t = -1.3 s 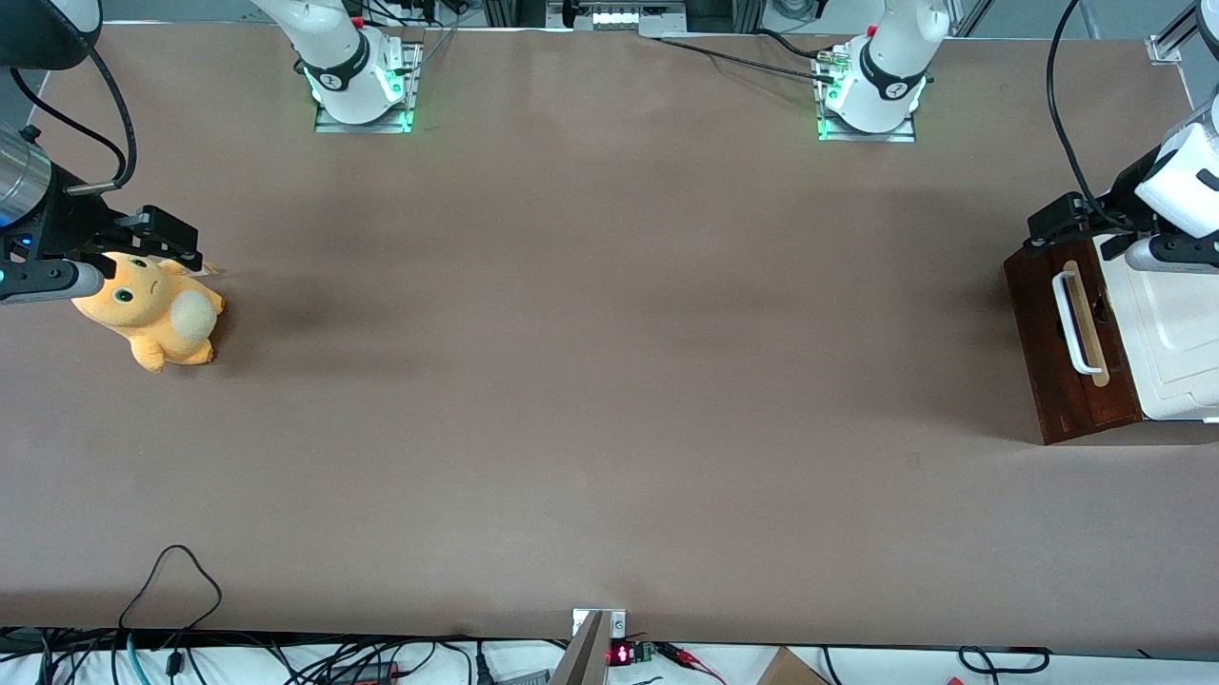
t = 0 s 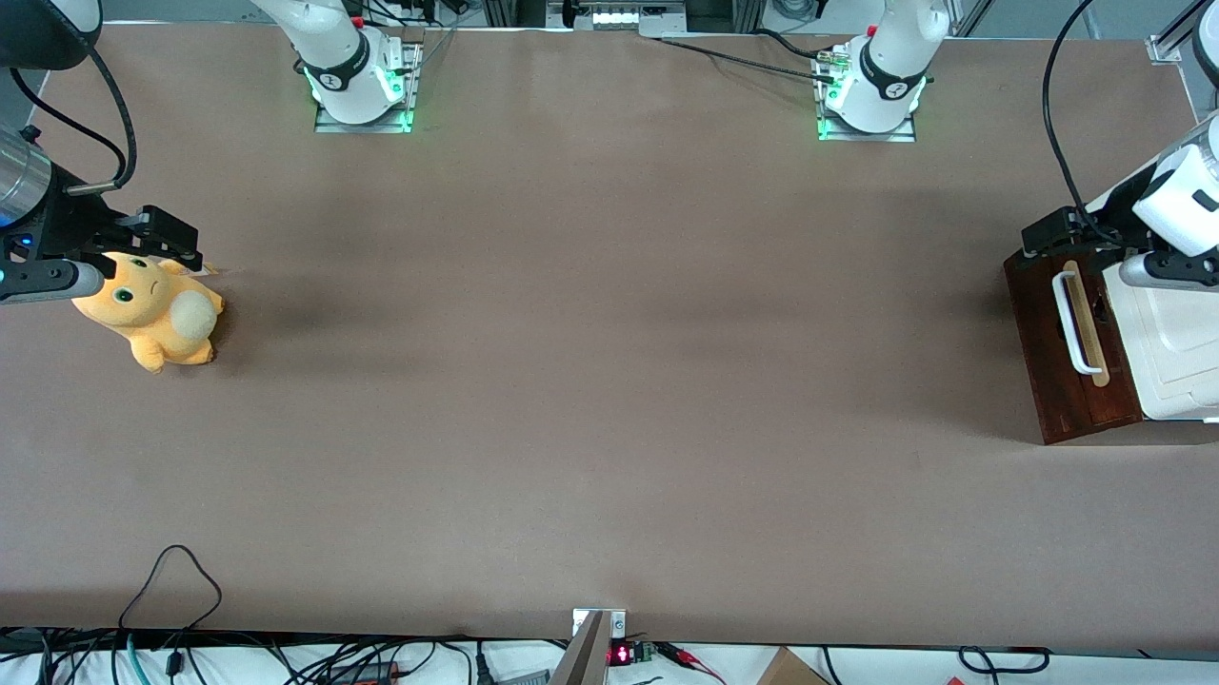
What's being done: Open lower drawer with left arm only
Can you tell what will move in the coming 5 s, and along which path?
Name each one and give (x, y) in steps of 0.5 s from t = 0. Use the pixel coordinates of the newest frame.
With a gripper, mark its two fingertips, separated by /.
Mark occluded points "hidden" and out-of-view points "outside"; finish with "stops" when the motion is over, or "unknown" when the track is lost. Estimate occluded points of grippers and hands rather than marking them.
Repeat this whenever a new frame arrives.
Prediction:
gripper: (1019, 262)/(1087, 267) (1022, 269)/(1103, 268) (994, 273)/(1066, 255) (1022, 277)/(1082, 261) (1027, 290)/(1078, 275) (1051, 312)/(1098, 297) (1059, 319)/(1102, 304) (1064, 321)/(1092, 311) stops

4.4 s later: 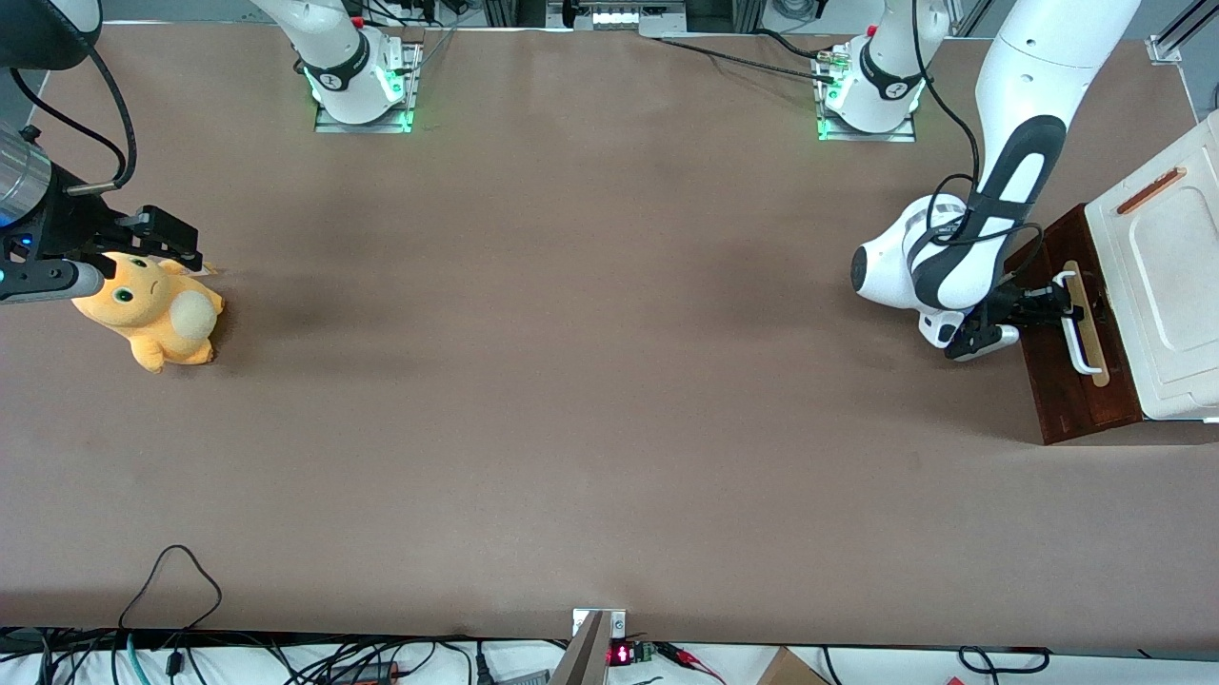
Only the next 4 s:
dark wooden lower drawer with white handle: (1137, 323) (1137, 323) (1131, 324) (1107, 324) (1082, 325) (1070, 325) stops
gripper: (1068, 320)/(1084, 314) (1071, 319)/(1084, 315) (1068, 320)/(1077, 316) (1034, 323)/(1042, 320) (1006, 325)/(1016, 321) (977, 334)/(1018, 320) (949, 317)/(1017, 303) (968, 273)/(1046, 265) (1034, 253)/(1109, 260)

